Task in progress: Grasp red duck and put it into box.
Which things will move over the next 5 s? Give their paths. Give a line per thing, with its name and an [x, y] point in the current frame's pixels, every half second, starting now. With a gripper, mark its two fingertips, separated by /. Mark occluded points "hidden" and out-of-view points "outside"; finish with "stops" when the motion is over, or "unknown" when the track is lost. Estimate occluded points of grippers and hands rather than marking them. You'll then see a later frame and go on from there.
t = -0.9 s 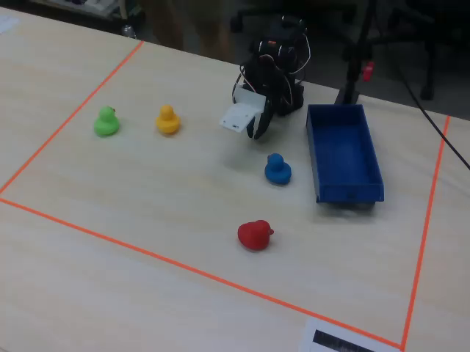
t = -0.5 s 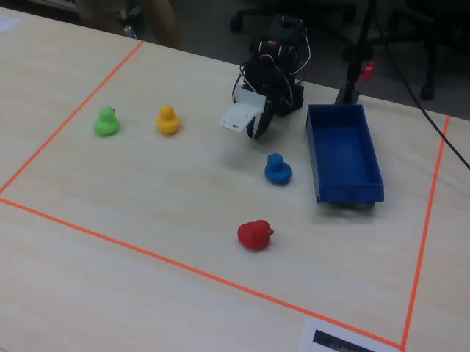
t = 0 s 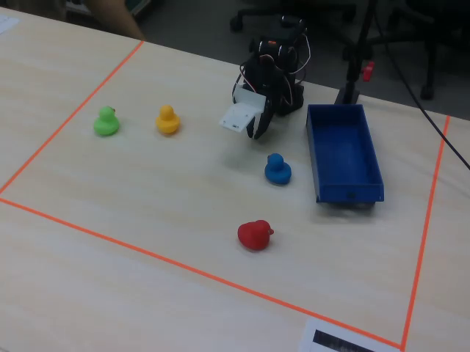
gripper: [253, 139]/[253, 139] [253, 139]/[253, 139] [253, 139]/[253, 139] [253, 139]/[253, 139] [253, 139]/[253, 139] [254, 139]/[254, 139] [232, 141]/[245, 145] [225, 171]/[246, 177] [254, 204]/[277, 209] [253, 223]/[275, 229] [250, 230]/[272, 236]

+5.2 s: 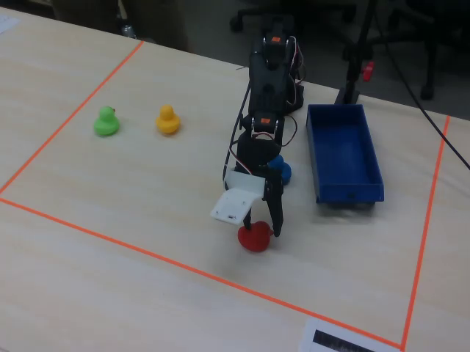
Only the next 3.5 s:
red duck: [255, 236] [250, 230] [306, 125] [345, 126] [341, 144] stops
gripper: [250, 232]/[272, 239] [250, 231]/[255, 232] [302, 127]/[307, 127] [356, 122]/[362, 122] [330, 143]/[348, 146] [287, 139]/[287, 139] [251, 138]/[251, 138] [255, 146]/[255, 146]

